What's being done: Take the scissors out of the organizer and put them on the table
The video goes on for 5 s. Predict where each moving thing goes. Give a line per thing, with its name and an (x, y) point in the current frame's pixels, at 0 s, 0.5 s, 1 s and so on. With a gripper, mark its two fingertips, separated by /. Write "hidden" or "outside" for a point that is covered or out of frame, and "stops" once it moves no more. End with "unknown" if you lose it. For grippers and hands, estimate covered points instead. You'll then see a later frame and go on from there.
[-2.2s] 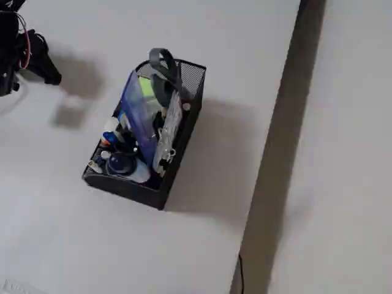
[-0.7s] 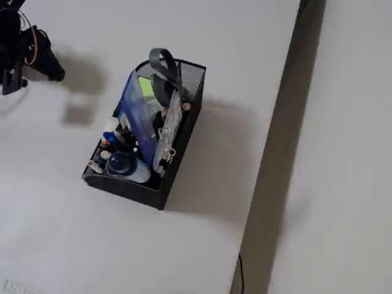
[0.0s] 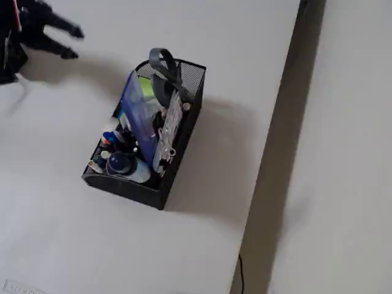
black-handled scissors: (167, 84) (169, 85) (171, 86) (164, 78) (145, 57) (126, 36) (104, 31) (78, 51) (59, 69) (65, 76) (72, 84)
black robot gripper: (83, 36)/(78, 56) (121, 42)/(114, 63) (159, 48)/(150, 70) (182, 51)/(171, 73) outside outside outside outside (37, 56)/(28, 64) (51, 67)/(36, 80) (64, 78)/(45, 96)

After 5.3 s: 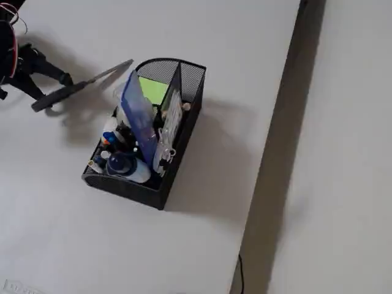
black robot gripper: (72, 85)/(50, 105) (75, 84)/(45, 104) (71, 84)/(43, 100) (59, 85)/(43, 94) (49, 86)/(43, 89) stops

